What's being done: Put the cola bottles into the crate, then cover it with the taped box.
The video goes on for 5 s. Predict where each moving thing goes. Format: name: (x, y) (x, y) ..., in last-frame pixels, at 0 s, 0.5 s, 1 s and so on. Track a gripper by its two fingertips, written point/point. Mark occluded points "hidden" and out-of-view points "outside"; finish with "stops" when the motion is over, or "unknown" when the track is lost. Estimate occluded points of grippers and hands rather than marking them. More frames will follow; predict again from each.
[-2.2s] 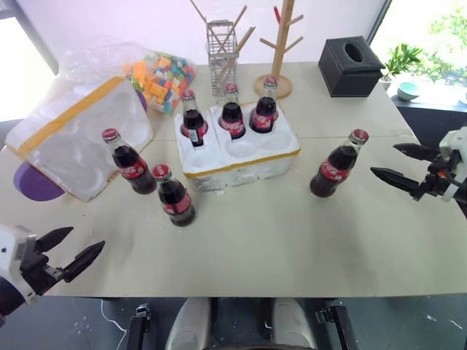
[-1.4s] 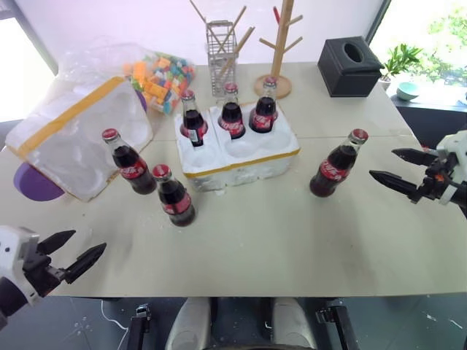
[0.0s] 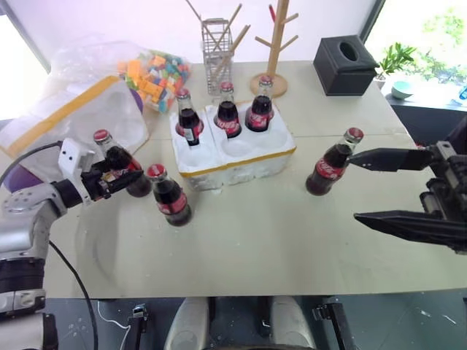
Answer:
glass cola bottle: (125, 166) (169, 128) (218, 90) (229, 93) (230, 97) (243, 114) (246, 134) (243, 134) stops
glass cola bottle: (170, 197) (173, 195) (175, 194) (176, 192) (177, 191) (177, 191) (176, 191) (176, 190) (178, 189) (175, 189) (174, 153)
white foam box with yellow tape: (74, 138) (76, 135) (76, 133) stops
left gripper: (128, 158)/(144, 172) (174, 124)/(188, 140) (225, 89)/(236, 108) (234, 90)/(245, 113) (235, 93)/(246, 118) (243, 107)/(250, 132) (216, 108)/(220, 138) (158, 121)/(169, 154) (152, 170)/(163, 205) (178, 175)/(191, 204) (178, 146)/(196, 169)
right gripper: (346, 159)/(353, 216) (346, 156)/(344, 207) (350, 153)/(339, 200) (358, 148)/(343, 190) (356, 145)/(343, 186) (349, 148)/(340, 190) (346, 147)/(335, 187) (336, 148)/(329, 187) (330, 149)/(324, 188) (329, 145)/(320, 182) (329, 149)/(320, 186)

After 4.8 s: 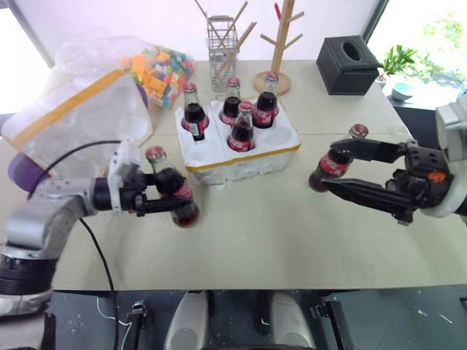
glass cola bottle: (242, 133) (242, 133) (241, 133) (238, 133) (240, 133) (234, 133) (230, 133) (224, 133) stops
glass cola bottle: (173, 187) (177, 101) (195, 141) (195, 143) (198, 141) (193, 142) (190, 143) (183, 144) (182, 143) stops
glass cola bottle: (336, 160) (336, 160) (336, 160) (332, 160) (334, 160) (328, 158) (326, 154) (332, 96) (280, 106) (261, 122) (257, 124)
white foam box with yellow tape: (78, 131) (78, 131) (77, 131) (73, 133) (76, 131) (70, 135) (67, 137) (61, 140) (62, 138) (62, 138) (59, 140)
left gripper: (178, 179)/(193, 201) (179, 96)/(199, 120) (198, 131)/(212, 155) (156, 86)/(169, 120) (176, 133)/(183, 170) (198, 146)/(203, 185) (204, 145)/(208, 185) (185, 139)/(195, 175) (172, 134)/(187, 169) (125, 145)/(142, 178) outside
right gripper: (329, 146)/(320, 182) (328, 153)/(320, 192) (324, 156)/(316, 195) (323, 156)/(314, 195) (363, 173)/(339, 197) (362, 168)/(334, 181) (331, 149)/(308, 161) (321, 93)/(296, 108) (273, 108)/(253, 120) (283, 103)/(265, 124) (311, 94)/(302, 128)

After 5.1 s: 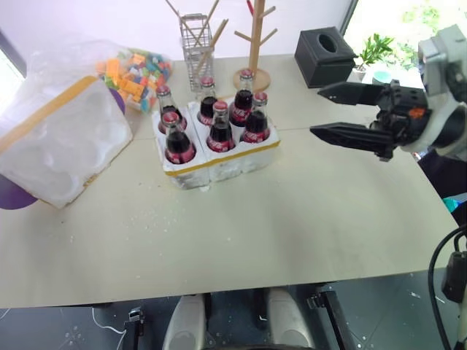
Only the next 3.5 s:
white foam box with yellow tape: (58, 141) (64, 135) (69, 125) (89, 79) (201, 11) (207, 48) (212, 86) (216, 108)
left gripper: outside (18, 168)/(28, 182) (29, 165)/(36, 176) (43, 118)/(50, 128) (134, 31)/(139, 42) (130, 69)/(138, 86) (127, 108)/(138, 130) (104, 123)/(130, 163)
right gripper: (317, 93)/(309, 129) (320, 93)/(306, 126) (326, 101)/(311, 135) (326, 124)/(312, 158) (323, 121)/(306, 152) (322, 120)/(305, 149) (322, 119)/(304, 146) (323, 118)/(305, 144)

